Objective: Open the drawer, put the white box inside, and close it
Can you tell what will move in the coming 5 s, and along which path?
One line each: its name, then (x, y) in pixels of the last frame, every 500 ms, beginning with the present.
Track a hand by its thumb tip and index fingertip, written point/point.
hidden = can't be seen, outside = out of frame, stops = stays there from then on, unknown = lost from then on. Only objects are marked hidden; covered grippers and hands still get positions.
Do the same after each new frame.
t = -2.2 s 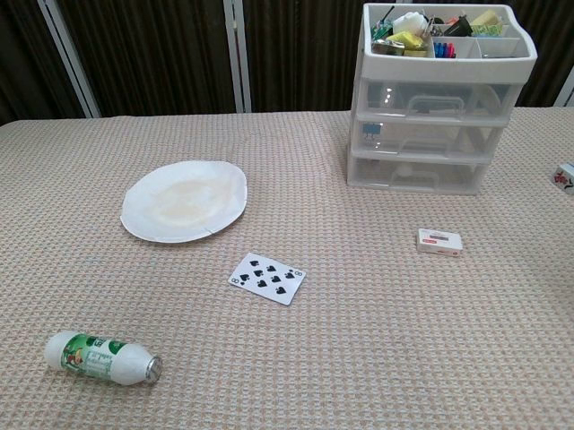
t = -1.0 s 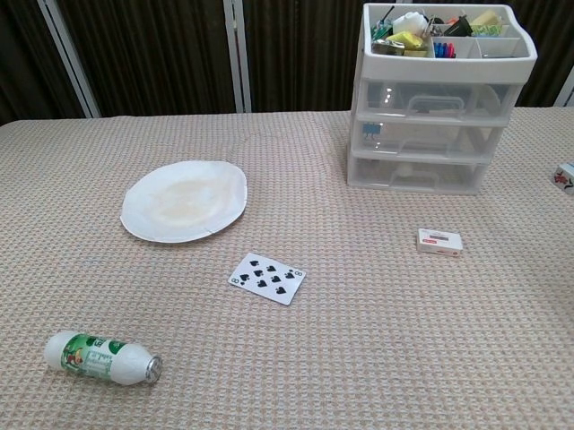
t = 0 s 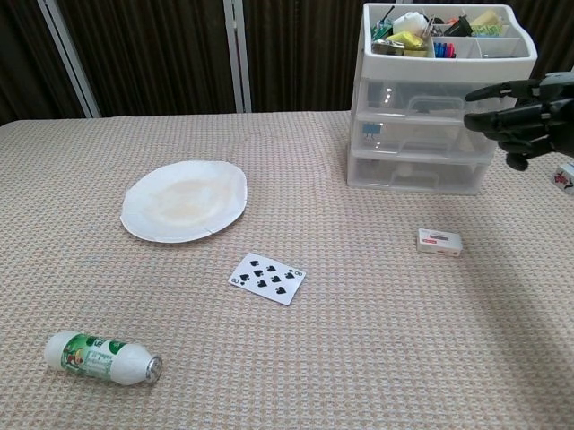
robot hand: (465, 120)/(466, 99) (430, 123)/(436, 108) (410, 126)/(420, 116) (422, 115)/(429, 107) (413, 107)/(422, 102) (409, 114)/(420, 109) (411, 115)/(422, 111) (416, 113)/(425, 108) (409, 111)/(419, 107) (395, 112)/(405, 108) (400, 132)/(411, 128)

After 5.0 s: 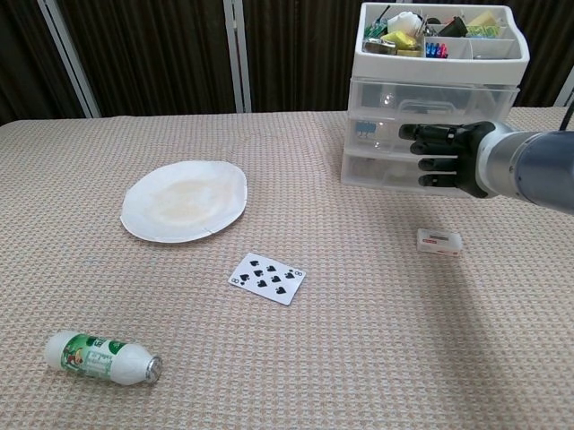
clear plastic drawer: (427, 99) (427, 99) (427, 99) (427, 99) (427, 102) (428, 108) (431, 113) (431, 116) (434, 121) (437, 129) (437, 131)
robot hand: (400, 132)/(411, 128) (414, 112)/(415, 97) (463, 96)/(463, 64) (462, 111)/(461, 84) (462, 116)/(461, 100) (466, 116)/(464, 108) (473, 120)/(471, 113) (475, 123)/(473, 116) (479, 128)/(476, 121) (479, 144)/(479, 121) (475, 158)/(480, 101)

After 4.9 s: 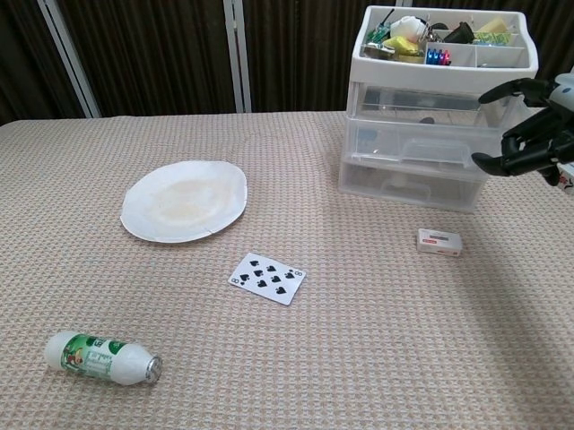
small white box: (439, 242) (439, 242) (439, 242) (439, 242) (439, 242) (439, 242) (439, 242) (439, 242) (440, 242) (442, 243) (456, 228)
robot hand: (474, 157)/(480, 100) (481, 164)/(482, 104) (472, 218)/(465, 162) (478, 246)/(474, 203) (478, 261)/(471, 225) (469, 266)/(463, 221) (454, 266)/(450, 222) (446, 257)/(443, 227) (440, 256)/(443, 227) (445, 256)/(449, 233) (460, 243)/(463, 218)

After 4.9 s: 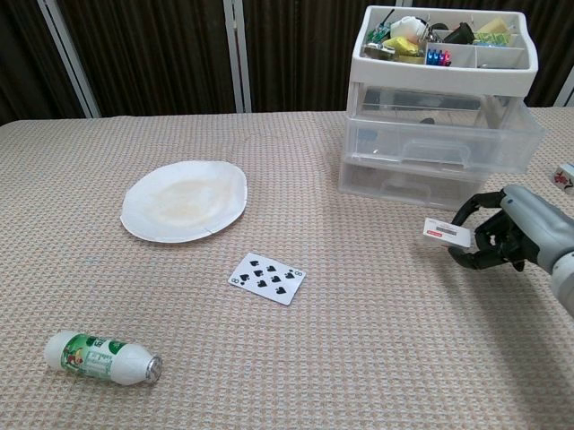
small white box: (447, 235) (494, 200) (500, 105) (482, 77) (450, 149) (450, 150) (450, 150) (450, 150) (450, 148) (448, 140) (444, 125)
clear plastic drawer: (437, 131) (437, 131) (437, 131) (437, 131) (437, 133) (437, 133) (437, 133) (437, 133) (436, 132) (434, 124) (431, 112)
robot hand: (450, 249)/(453, 225) (499, 218)/(501, 188) (503, 126)/(509, 92) (486, 94)/(493, 63) (479, 89)/(482, 49) (495, 108)/(486, 63) (541, 201)/(490, 115) (551, 263)/(475, 181) (521, 252)/(448, 178) (503, 232)/(437, 162) (495, 212)/(436, 142)

